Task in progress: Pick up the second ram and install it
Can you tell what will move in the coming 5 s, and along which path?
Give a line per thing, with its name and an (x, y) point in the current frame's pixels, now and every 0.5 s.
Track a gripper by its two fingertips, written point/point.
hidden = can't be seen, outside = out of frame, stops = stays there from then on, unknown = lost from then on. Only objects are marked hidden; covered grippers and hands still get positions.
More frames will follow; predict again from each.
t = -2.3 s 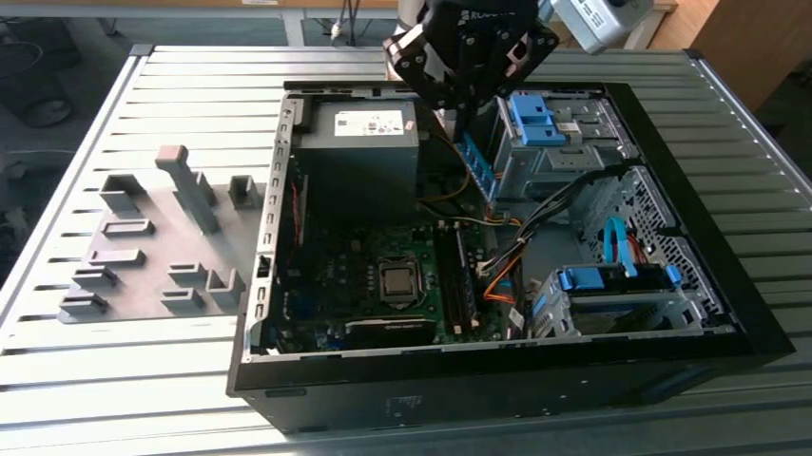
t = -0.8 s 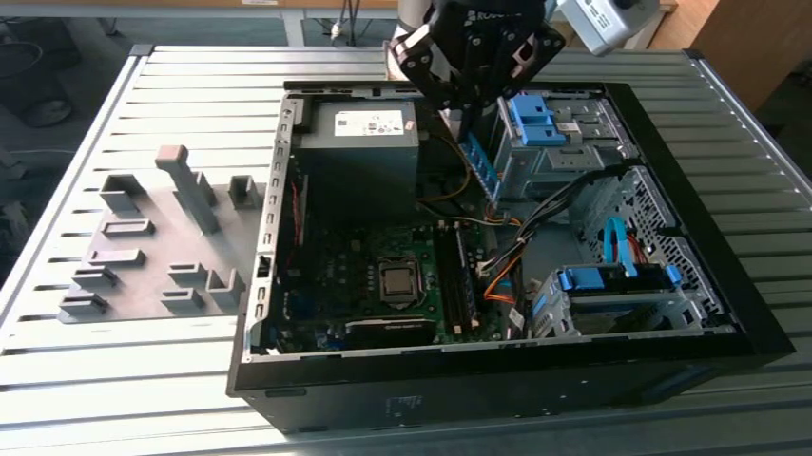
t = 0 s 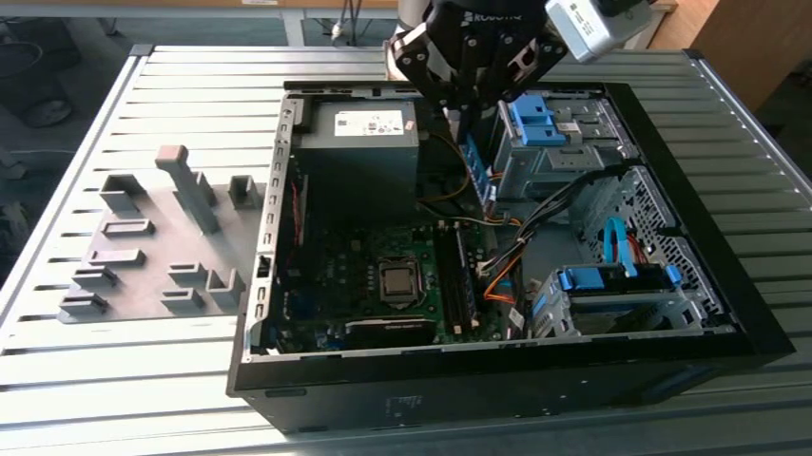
blue RAM stick: (467, 153) (468, 156) (470, 159) (471, 163) (473, 168) (472, 173) (472, 177) (472, 178) (472, 179) stops
gripper: (464, 142)/(460, 142) (465, 144)/(461, 144) (466, 147)/(462, 148) (469, 152)/(464, 152) (469, 156)/(465, 156) (470, 161)/(465, 162) (470, 166)/(465, 166) (470, 166)/(465, 167) (470, 166)/(465, 167) (469, 168)/(465, 168) (469, 174)/(464, 174)

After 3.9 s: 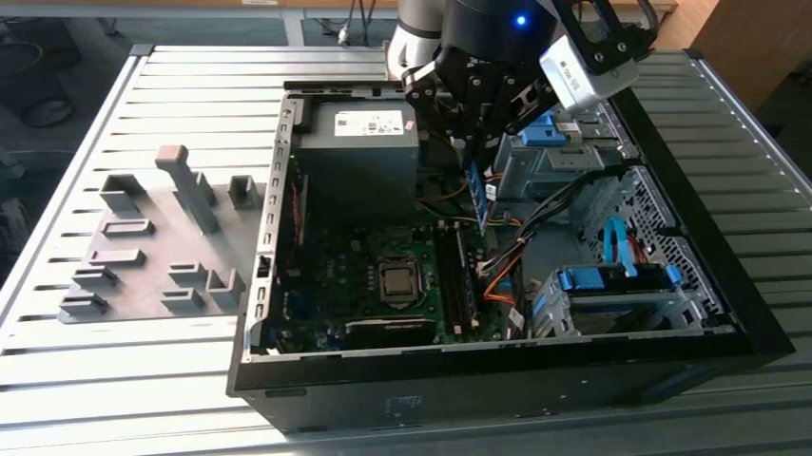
blue RAM stick: (472, 179) (472, 182) (472, 185) (472, 188) (472, 189) (472, 192) (471, 197) (469, 204) (468, 210) (465, 216) (463, 222)
gripper: (470, 166)/(465, 167) (470, 167)/(465, 168) (469, 173)/(465, 173) (469, 175)/(464, 175) (469, 175)/(464, 175) (468, 177)/(464, 177) (467, 183)/(463, 183) (466, 189)/(462, 189) (465, 196)/(461, 197) (464, 202)/(460, 202) (460, 204)/(456, 205)

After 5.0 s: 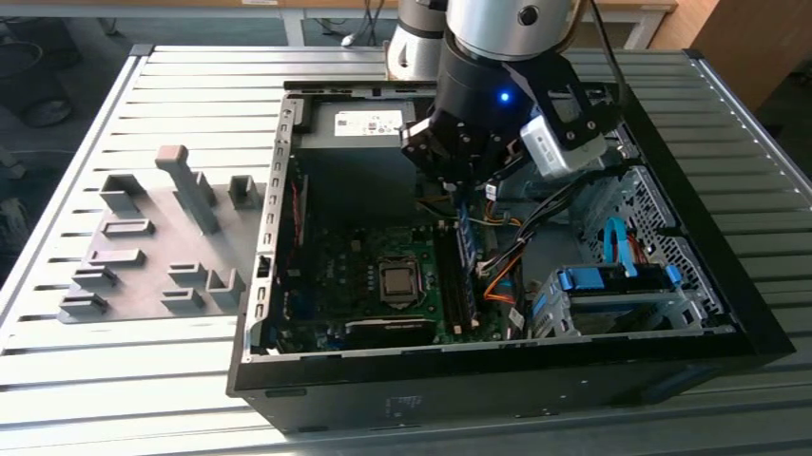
blue RAM stick: (463, 222) (462, 226) (461, 231) (460, 236) (458, 240) (458, 245) (456, 249) (455, 253) (454, 257) (453, 261) (451, 265)
gripper: (460, 204)/(456, 205) (459, 209)/(455, 210) (458, 215)/(454, 215) (456, 219)/(452, 219) (455, 223)/(451, 223) (454, 228)/(450, 228) (453, 233)/(449, 233) (452, 237)/(448, 237) (451, 242)/(447, 242) (450, 247)/(446, 247) (449, 251)/(446, 251)

